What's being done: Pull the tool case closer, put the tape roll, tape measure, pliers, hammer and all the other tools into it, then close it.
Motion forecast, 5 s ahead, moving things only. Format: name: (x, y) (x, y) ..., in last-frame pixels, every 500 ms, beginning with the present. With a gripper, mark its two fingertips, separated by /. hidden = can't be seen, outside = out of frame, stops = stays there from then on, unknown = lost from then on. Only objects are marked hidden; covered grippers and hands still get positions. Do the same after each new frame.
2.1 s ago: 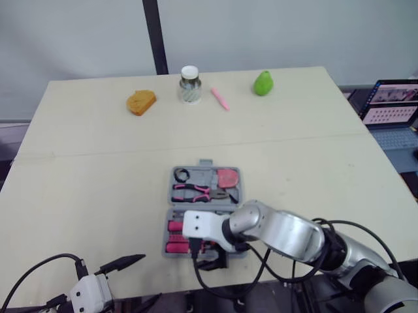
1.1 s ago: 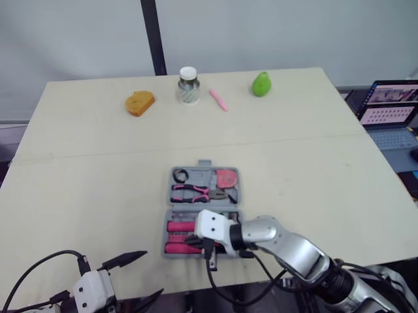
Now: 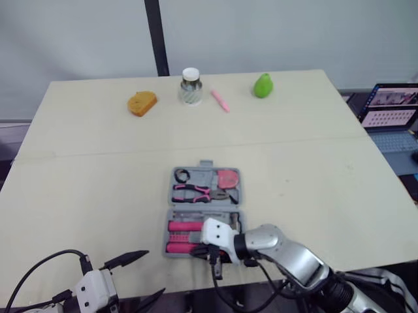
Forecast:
left gripper: (150, 250)/(166, 288) (150, 249)/(167, 286) (151, 248)/(167, 286) (151, 248)/(167, 286) (151, 244)/(167, 280) (151, 232)/(167, 266) (115, 204)/(136, 225) (93, 208)/(110, 220) (141, 207)/(142, 209) (164, 211)/(165, 213) (172, 206)/(173, 207)
right gripper: (189, 251)/(190, 253) (192, 245)/(193, 246) (193, 245)/(193, 247) (193, 246)/(194, 248) (194, 243)/(195, 245) (198, 235)/(198, 237) (271, 209)/(272, 211) (294, 200)/(295, 202) (270, 194)/(271, 196) (239, 205)/(240, 206) (234, 207)/(234, 208)

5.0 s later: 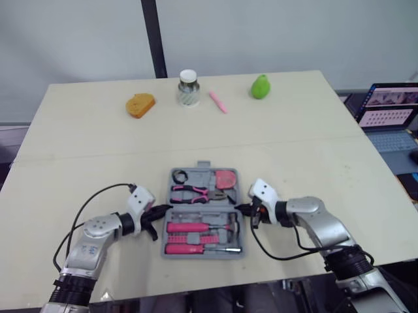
grey tool case: (204, 212) (204, 222) (204, 229) (204, 231) (204, 235) (204, 235) (205, 236) stops
left gripper: (172, 206)/(173, 207) (171, 217)/(172, 219) (170, 225)/(172, 226) (170, 226)/(171, 228) (169, 231)/(170, 233) (169, 232)/(171, 233) (170, 233)/(171, 234) (170, 233)/(171, 235) (169, 235)/(170, 236) (160, 237)/(162, 239) (167, 262)/(168, 265)
right gripper: (234, 207)/(234, 208) (234, 212)/(234, 213) (234, 219)/(235, 221) (234, 222)/(235, 223) (234, 224)/(235, 226) (235, 224)/(235, 226) (235, 225)/(236, 227) (235, 226)/(236, 228) (238, 226)/(239, 228) (250, 222)/(250, 224) (256, 194)/(249, 200)

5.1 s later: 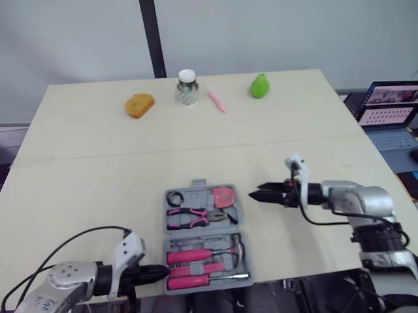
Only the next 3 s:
grey tool case: (206, 238) (204, 238) (202, 238) (200, 239) (197, 251) (197, 261) (197, 263)
left gripper: (169, 269)/(170, 271) (176, 274)/(176, 277) (178, 275)/(179, 278) (172, 265)/(172, 267) (134, 227)/(136, 229) (133, 220)/(134, 221) (86, 213)/(104, 225)
right gripper: (257, 186)/(248, 194) (233, 195)/(229, 197) (227, 192)/(219, 196) (229, 185)/(220, 201) (226, 207)/(228, 229) (238, 211)/(239, 232) (305, 202)/(297, 220)

